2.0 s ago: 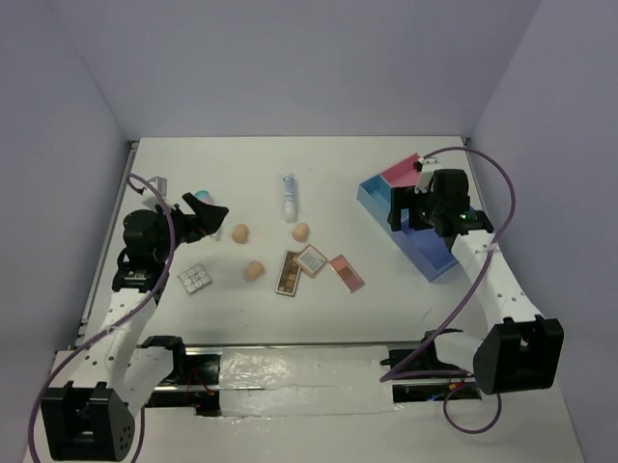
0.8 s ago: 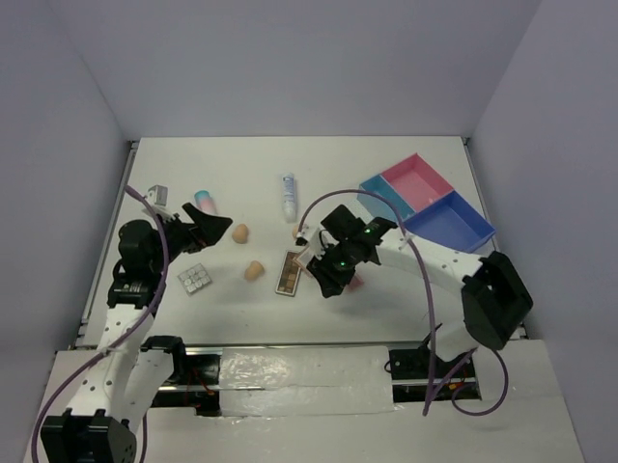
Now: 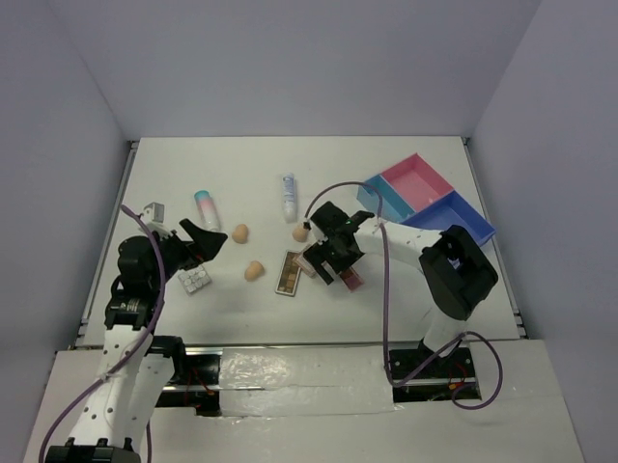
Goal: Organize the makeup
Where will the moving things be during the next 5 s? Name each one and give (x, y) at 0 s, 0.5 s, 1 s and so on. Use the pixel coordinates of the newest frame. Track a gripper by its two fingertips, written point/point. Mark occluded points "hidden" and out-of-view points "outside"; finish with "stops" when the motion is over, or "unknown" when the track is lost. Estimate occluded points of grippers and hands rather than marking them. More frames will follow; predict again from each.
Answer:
pink rectangular blush palette: (347, 273) (347, 273) (347, 271) (362, 244) (389, 199) (411, 170) (415, 180) (415, 185) (412, 192) (411, 193) hidden
robot's left gripper: (203, 242)/(224, 234) (201, 244)/(223, 236) (203, 250)/(224, 241) (215, 247)/(221, 244) (211, 248)/(229, 241) (211, 249)/(230, 242) (214, 254)/(233, 246) (232, 259)/(247, 253) (252, 261)/(276, 260) (272, 271)/(291, 274) (280, 270)/(305, 278)
robot's right gripper: (328, 281)/(351, 262) (334, 278)/(354, 264) (339, 275)/(351, 265) (336, 238)/(345, 225) (373, 176)/(386, 167) (402, 168)/(416, 163) (407, 176)/(420, 172) (407, 178)/(421, 174) (405, 185)/(427, 179) (387, 195)/(403, 182) (371, 222)/(387, 209)

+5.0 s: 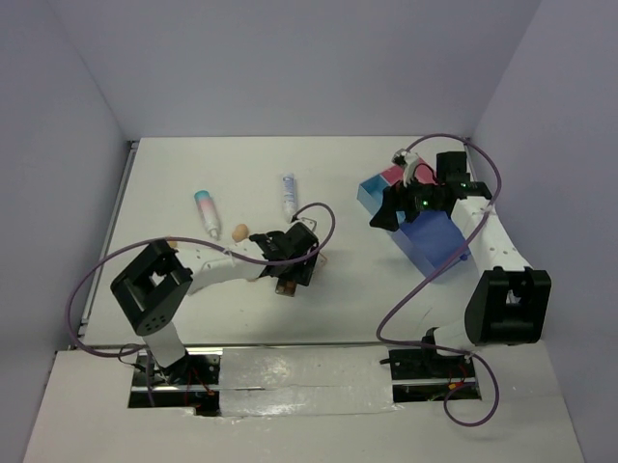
long brown eyeshadow palette: (289, 273) (289, 273) (290, 271) (302, 261) (308, 258) (311, 258) (312, 258) (338, 217) (392, 186) (429, 178) (414, 191)
square peach compact: (310, 260) (310, 260) (314, 261) (324, 267) stops
robot's left gripper: (280, 270)/(305, 278) (278, 269)/(301, 277) (282, 270)/(300, 276) (295, 252)/(314, 259) (300, 255)/(318, 262) (305, 254)/(322, 261) (303, 254)/(321, 261) (287, 239)/(317, 248) (269, 252)/(298, 256) (271, 252)/(299, 255) (275, 254)/(301, 257)
robot's right gripper: (371, 222)/(387, 209) (369, 226)/(386, 213) (353, 242)/(368, 225) (335, 255)/(350, 249) (324, 245)/(338, 251) (316, 242)/(322, 245) (314, 244)/(316, 245) (338, 205)/(340, 205) (399, 162)/(403, 161) (428, 168)/(431, 167) (409, 180)/(435, 171)

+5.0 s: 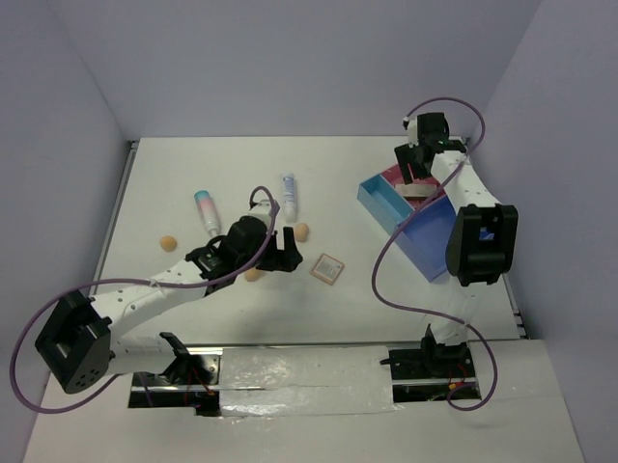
square peach compact: (327, 269) (327, 269) (327, 269) (327, 269) (327, 269) (324, 269) (328, 249) (381, 186) (408, 182) (413, 193) (413, 194)
robot's left gripper: (274, 253)/(301, 257) (292, 257)/(310, 262) (299, 262)/(312, 266) (251, 246)/(265, 245) (235, 258)/(250, 256) (234, 259)/(249, 256) (233, 259)/(248, 256) (231, 259)/(247, 256) (225, 260)/(244, 254) (212, 266)/(240, 256) (188, 278)/(217, 262)
robot's right gripper: (411, 180)/(436, 171) (380, 187)/(396, 169) (346, 261)/(359, 241) (319, 280)/(337, 258) (318, 280)/(336, 257) (316, 284)/(331, 262) (322, 271)/(334, 252) (368, 176)/(388, 164) (400, 186)/(422, 181) (404, 188)/(428, 185) (386, 180)/(408, 169)

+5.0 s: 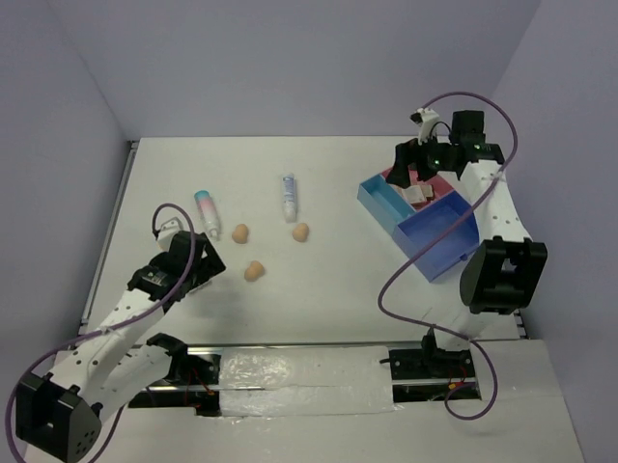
clear palette with round pans: (194, 279) (194, 279) (194, 279) (194, 279) (195, 278) (196, 277) (196, 276) (201, 274) (222, 253) (245, 242) (262, 238)
robot's left gripper: (188, 278)/(217, 262) (175, 288)/(202, 269) (179, 286)/(205, 269) (181, 282)/(206, 268) (182, 281)/(206, 267) (183, 279)/(207, 266) (182, 277)/(208, 264) (186, 275)/(209, 264) (210, 246)/(230, 235) (236, 241)/(248, 226) (258, 239)/(268, 221)
robot's right gripper: (386, 180)/(408, 169) (348, 220)/(363, 207) (345, 221)/(361, 209) (342, 227)/(357, 214) (339, 229)/(354, 216) (338, 230)/(353, 216) (336, 231)/(350, 218) (333, 236)/(347, 221) (320, 245)/(336, 233) (295, 249)/(315, 232) (277, 234)/(296, 225)

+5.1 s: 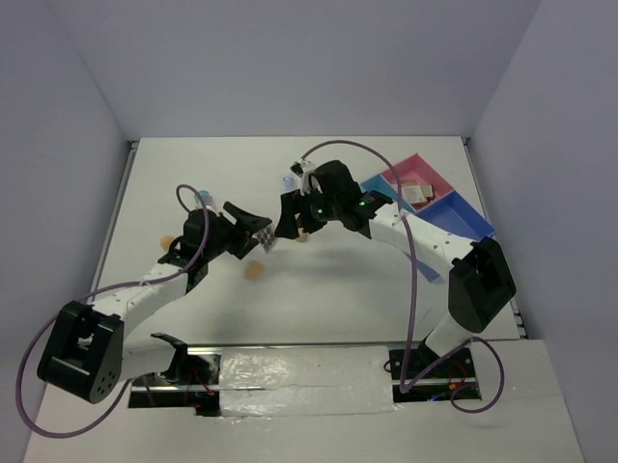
clear palette with round pans: (265, 237) (273, 237) (277, 236) (281, 236) (293, 238) (355, 196) hidden hidden (402, 187) hidden hidden
robot's left gripper: (260, 238)/(269, 220) (268, 237)/(277, 219) (271, 236)/(280, 217) (272, 236)/(281, 217) (264, 233)/(276, 212) (233, 229)/(253, 213) (211, 245)/(235, 230) (200, 254)/(226, 237) (191, 249)/(196, 245) (163, 262)/(185, 248) (157, 257)/(178, 245)
robot's right gripper: (276, 233)/(294, 225) (274, 238)/(286, 233) (280, 236)/(284, 235) (283, 235)/(286, 234) (297, 242)/(300, 240) (358, 199)/(362, 197) (406, 189)/(410, 187) (410, 193)/(420, 184) (390, 186)/(414, 170) (355, 209)/(359, 202) (337, 233)/(341, 224)

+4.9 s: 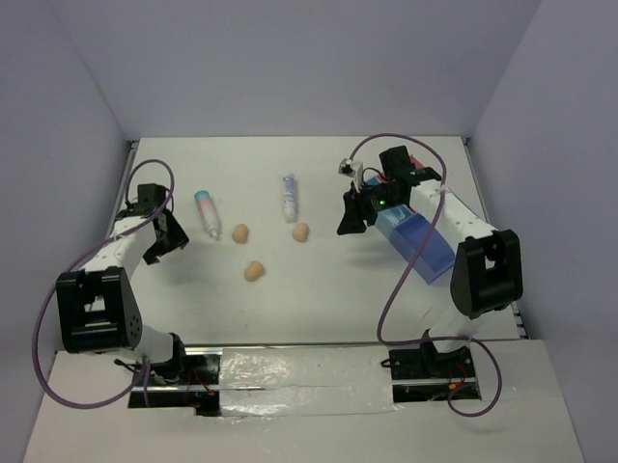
orange makeup sponge: hidden (168, 243) (177, 234) (265, 214) (353, 194) (372, 186) (376, 191) (374, 197) (374, 198) hidden hidden
robot's left gripper: (157, 260)/(179, 247) (161, 251)/(171, 246) (174, 242)/(174, 242) (266, 222)/(266, 222) (355, 197)/(355, 197) (372, 192)/(372, 192) (369, 198)/(376, 194) (370, 196)/(373, 194) (294, 177)/(295, 177) (216, 247)/(242, 237) (210, 264)/(234, 251)
robot's right gripper: (337, 232)/(342, 224) (336, 239)/(341, 231) (341, 234)/(346, 225) (364, 200)/(374, 189) (378, 194)/(390, 184) (378, 199)/(391, 190) (379, 201)/(393, 191) (377, 204)/(391, 192) (344, 224)/(350, 214) (304, 232)/(314, 226) (292, 236)/(305, 228)

